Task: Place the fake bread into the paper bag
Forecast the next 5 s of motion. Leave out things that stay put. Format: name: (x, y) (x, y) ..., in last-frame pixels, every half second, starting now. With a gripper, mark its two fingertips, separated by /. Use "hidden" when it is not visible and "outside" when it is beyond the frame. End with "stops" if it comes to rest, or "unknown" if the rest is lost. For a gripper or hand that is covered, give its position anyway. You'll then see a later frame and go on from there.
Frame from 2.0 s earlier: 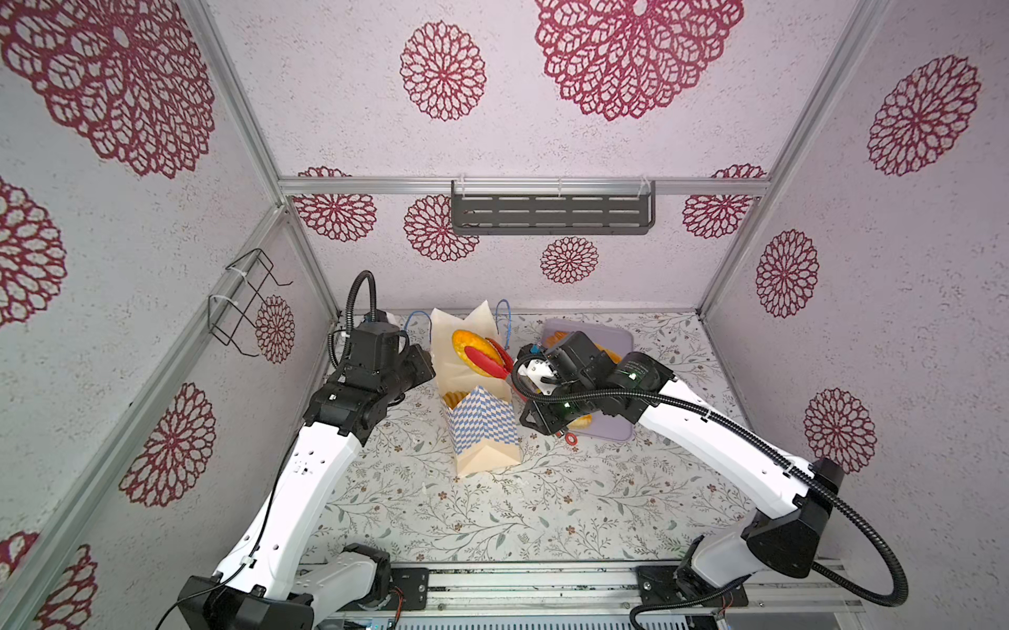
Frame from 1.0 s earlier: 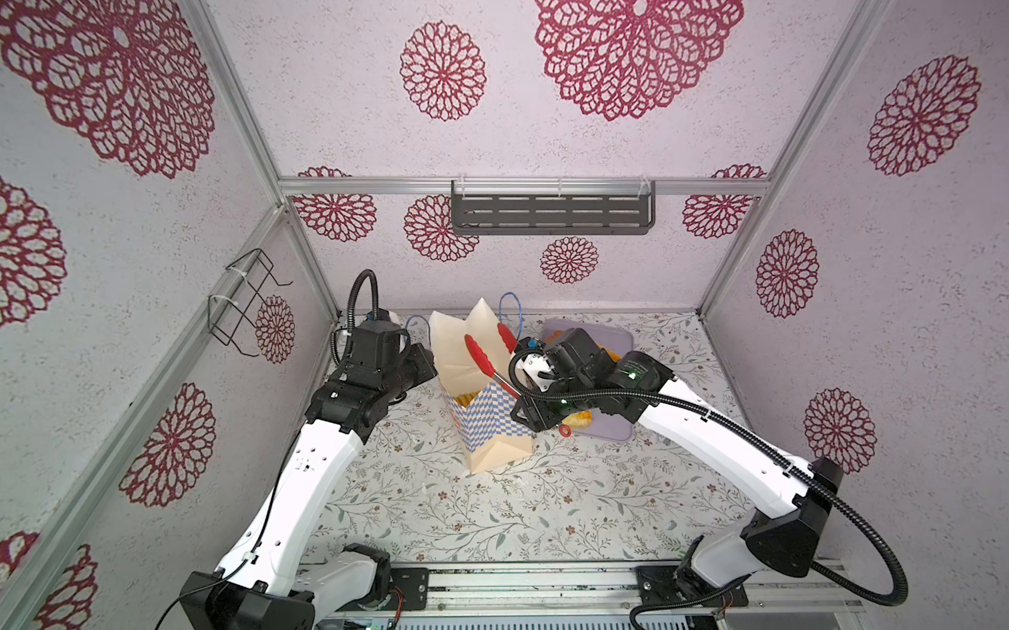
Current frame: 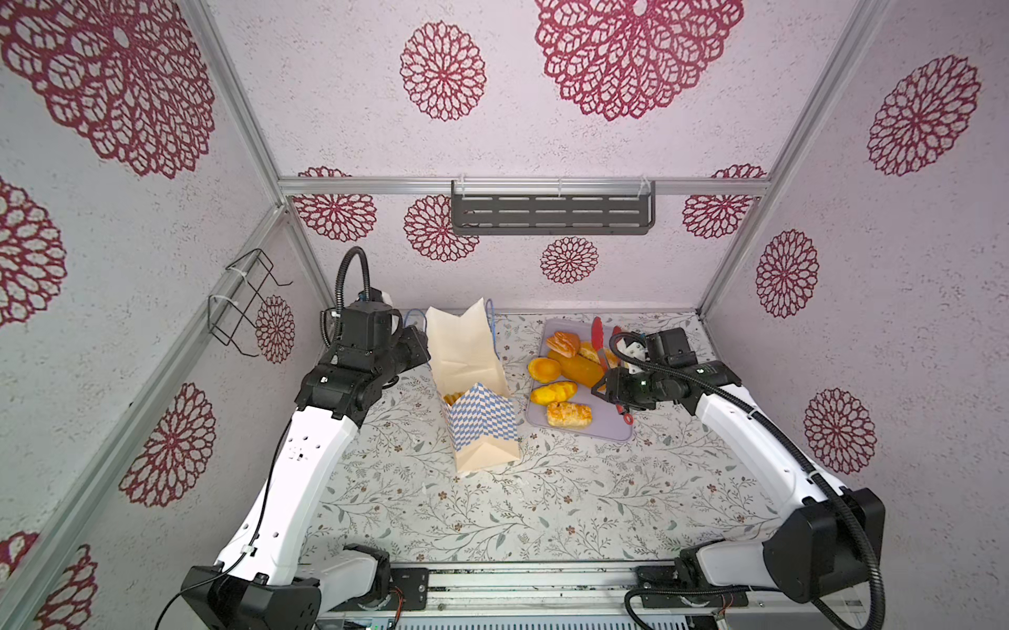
red tongs: (613, 364) (616, 378) (623, 397) (619, 398) (613, 394) (612, 393) (613, 395) (631, 398) (642, 398) (636, 347) (600, 317)
long orange baguette: (579, 369) (579, 369) (579, 369) (579, 369) (579, 369) (579, 369) (580, 370) (593, 367) (602, 367) (592, 304) (545, 267)
robot's left gripper: (413, 342)/(425, 336) (403, 352)/(435, 337) (404, 354)/(439, 340) stops
robot's right gripper: (592, 391)/(608, 396) (594, 399)/(607, 408) (601, 421)/(617, 433) (594, 419)/(609, 433) (591, 414)/(605, 428) (588, 409)/(600, 421) (594, 415)/(601, 422) (610, 419)/(617, 425) (623, 424)/(631, 430) (627, 377)/(634, 381) (573, 349)/(580, 348)

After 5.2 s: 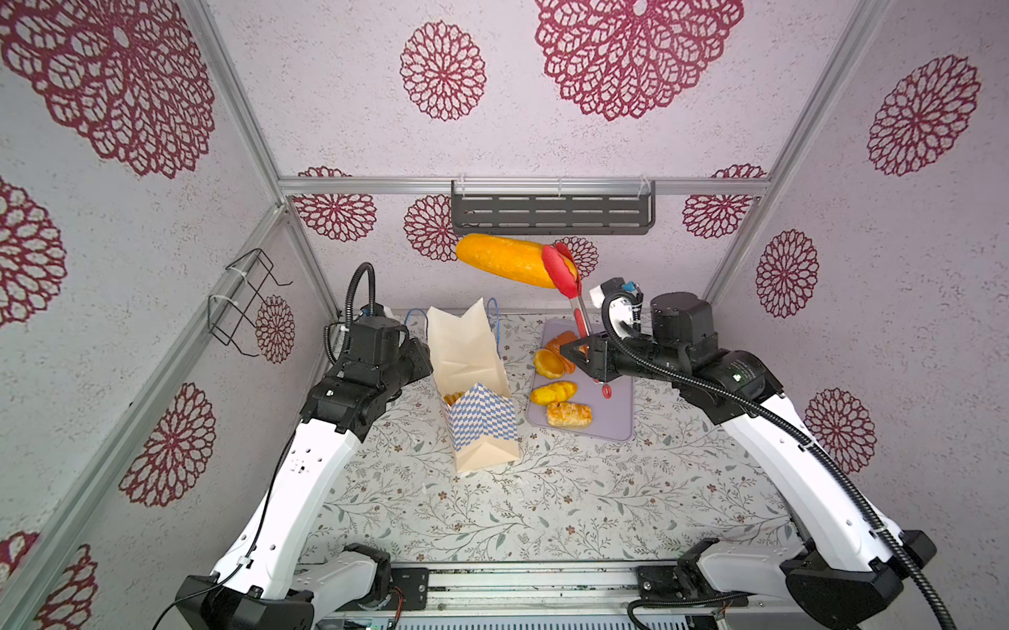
red tongs: (577, 310) (542, 343) (529, 364) (527, 363) (525, 361) (552, 336) (607, 329) (624, 361) (626, 382) (627, 394) (631, 393)
long orange baguette: (515, 260) (484, 308) (475, 337) (476, 370) (478, 403) stops
robot's right gripper: (560, 350)/(567, 348) (544, 381)/(553, 376) (540, 393)/(549, 386) (543, 395)/(552, 387) (526, 396)/(543, 381) (539, 377)/(558, 363) (590, 367)/(608, 364) (603, 387)/(617, 391) (604, 401)/(617, 406) (606, 417)/(619, 424) (612, 397)/(623, 407)

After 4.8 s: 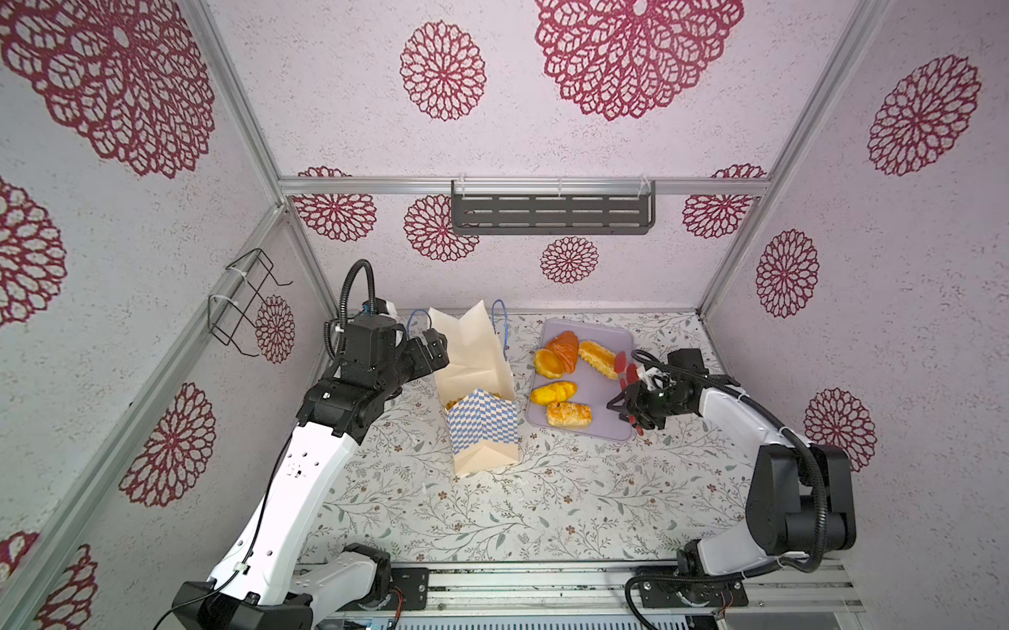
red tongs: (631, 389) (631, 398) (613, 418) (605, 433) (603, 436) (600, 434) (605, 422) (614, 380) (596, 322) (545, 323) (531, 332)
rectangular golden pastry: (569, 414) (569, 414) (569, 414) (569, 414) (569, 414) (564, 413) (570, 399) (579, 353) (552, 283) (493, 292) (477, 306)
robot's left gripper: (404, 355)/(445, 339) (404, 355)/(444, 339) (404, 355)/(445, 339) (404, 354)/(445, 338) (404, 354)/(445, 337) (404, 354)/(445, 337) (404, 354)/(445, 337) (407, 353)/(441, 340) (416, 350)/(429, 345) stops
robot's right gripper: (608, 406)/(620, 416) (607, 412)/(619, 423) (590, 439)/(604, 449) (584, 458)/(600, 467) (581, 458)/(596, 467) (584, 460)/(594, 465) (592, 454)/(600, 458) (600, 413)/(607, 417) (584, 351)/(591, 352) (535, 360)/(542, 357) (527, 388)/(536, 383)

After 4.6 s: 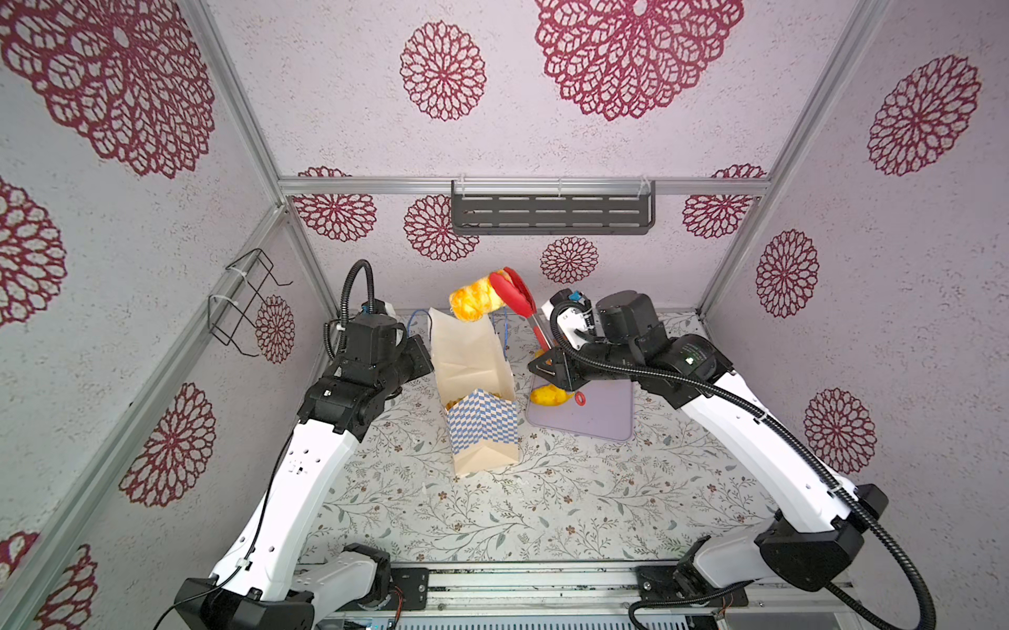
red tongs: (533, 326) (530, 333) (528, 341) (523, 347) (516, 352) (519, 364) (517, 351) (596, 312) (611, 346) (608, 366) (606, 380)
rectangular golden pastry: (479, 298) (477, 309) (474, 319) (471, 329) (465, 338) (471, 354) (484, 372) stops
robot's left gripper: (421, 349)/(423, 348) (421, 349)/(422, 348) (421, 349)/(422, 348) (420, 349)/(422, 349) (420, 350)/(422, 349) (421, 350)/(423, 349) (421, 349)/(423, 349) (419, 348)/(424, 346) (403, 353)/(437, 338) (393, 354)/(434, 336) (392, 357)/(433, 339)
robot's right gripper: (530, 366)/(538, 363) (527, 393)/(536, 386) (536, 390)/(545, 383) (530, 374)/(539, 366) (530, 383)/(539, 375) (527, 400)/(541, 384) (524, 393)/(540, 378) (577, 351)/(594, 346) (591, 373)/(605, 375) (587, 393)/(599, 397) (585, 402)/(597, 407)

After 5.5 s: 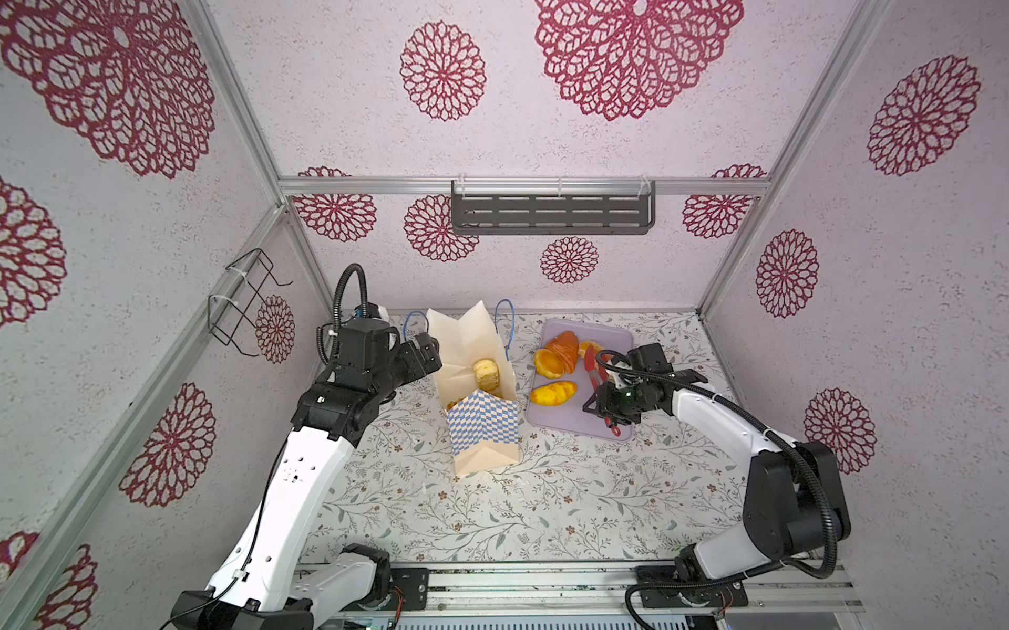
red tongs: (605, 387) (617, 384) (633, 377) (633, 370) (622, 370) (616, 378) (617, 386) (618, 383) (613, 379) stops
robot's right gripper: (584, 408)/(598, 414) (594, 405)/(608, 412) (618, 395)/(632, 405) (615, 382)/(628, 391) (604, 384)/(616, 393) (595, 391)/(606, 401) (593, 398)/(605, 407) (599, 402)/(614, 412) (593, 400)/(608, 411) (587, 392)/(600, 403) (593, 395)/(600, 401)

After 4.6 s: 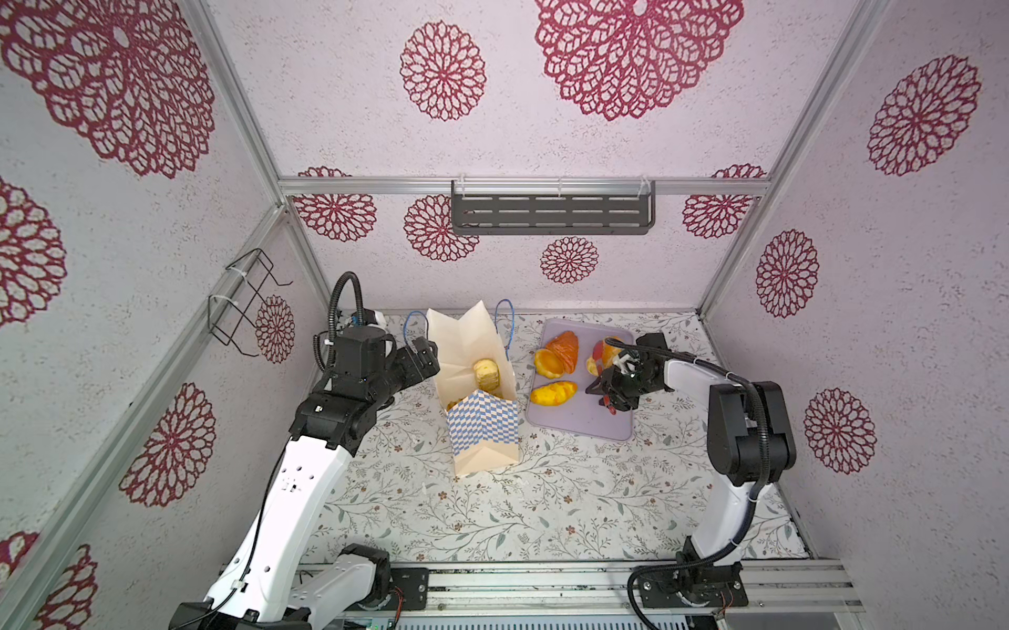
red tongs: (609, 373) (611, 377) (619, 363) (575, 330) (519, 342) (503, 365) (505, 366) (513, 371) (519, 382) (519, 372) (588, 327)
long yellow topped bread: (604, 356) (601, 355) (609, 334) (556, 283) (487, 292) (466, 321) (467, 321) (474, 325) (478, 356) (471, 386) (470, 392)
robot's left gripper: (395, 364)/(434, 346) (394, 362)/(433, 344) (394, 362)/(432, 344) (400, 356)/(424, 344) (407, 351)/(415, 347) stops
robot's right gripper: (587, 391)/(600, 402) (594, 397)/(601, 403) (603, 389)/(609, 394) (567, 345)/(574, 347) (501, 384)/(509, 382) (505, 405)/(513, 401) (507, 402)/(516, 398) (517, 404)/(527, 399) (522, 423)/(535, 416) (513, 417)/(531, 409) (561, 359)/(579, 356)

